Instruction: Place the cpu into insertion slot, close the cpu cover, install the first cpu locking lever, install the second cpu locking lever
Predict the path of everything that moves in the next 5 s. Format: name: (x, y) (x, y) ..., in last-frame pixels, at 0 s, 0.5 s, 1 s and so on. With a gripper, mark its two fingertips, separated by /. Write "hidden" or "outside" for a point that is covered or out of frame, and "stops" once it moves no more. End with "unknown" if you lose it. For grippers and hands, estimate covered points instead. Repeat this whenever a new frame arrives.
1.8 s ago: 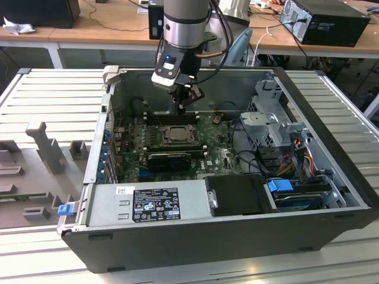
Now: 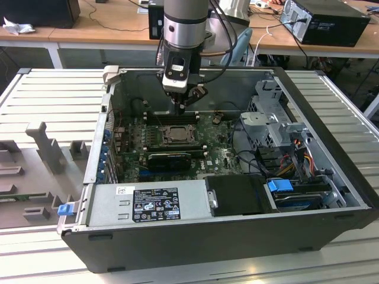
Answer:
gripper: (179, 116)/(179, 116) (179, 116)/(179, 116) (179, 116)/(179, 116) (179, 116)/(179, 116) (179, 116)/(179, 116) (179, 116)/(179, 116) (179, 116)/(178, 116) (178, 116)/(178, 116) (178, 116)/(178, 116) (177, 116)/(177, 116) (167, 116)/(167, 116)

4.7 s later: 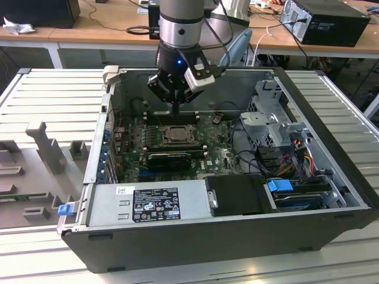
first metal CPU locking lever: (158, 120) (158, 120) (158, 120) (158, 120) (158, 120) (158, 120) (159, 119) (162, 118) (171, 120) (175, 121) (175, 121)
gripper: (175, 116)/(175, 116) (165, 117)/(165, 117) (159, 117)/(159, 117) (148, 118)/(148, 118) (145, 118)/(144, 118) (145, 114)/(145, 114) (149, 113)/(149, 113) (157, 113)/(157, 113) (171, 113)/(171, 113) stops

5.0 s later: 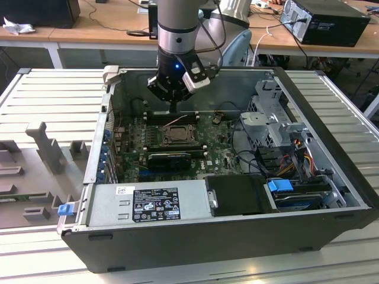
gripper: (173, 113)/(173, 113) (175, 115)/(175, 115) (178, 117)/(177, 117) (178, 117)/(178, 117) (179, 117)/(179, 117) (179, 118)/(179, 118) (180, 119)/(179, 119) (181, 121)/(181, 121) (182, 122)/(182, 122) stops

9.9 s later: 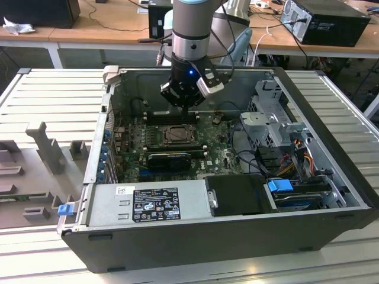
gripper: (184, 117)/(184, 117) (185, 116)/(184, 116) (185, 119)/(185, 119) (185, 121)/(185, 121) (186, 124)/(186, 124) (186, 128)/(186, 128) (187, 133)/(186, 133) (185, 135)/(185, 135) (184, 137)/(184, 137) (177, 140)/(177, 140) (175, 143)/(175, 143)

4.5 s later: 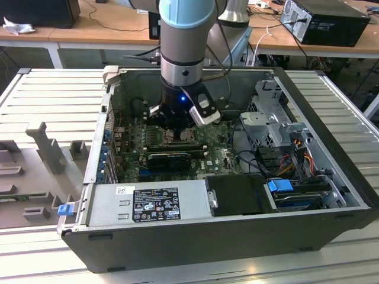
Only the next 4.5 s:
gripper: (177, 140)/(177, 140) (175, 143)/(175, 143) (172, 143)/(172, 143) (167, 144)/(167, 144) (164, 144)/(164, 144) (164, 145)/(164, 145) (163, 146)/(163, 146) stops

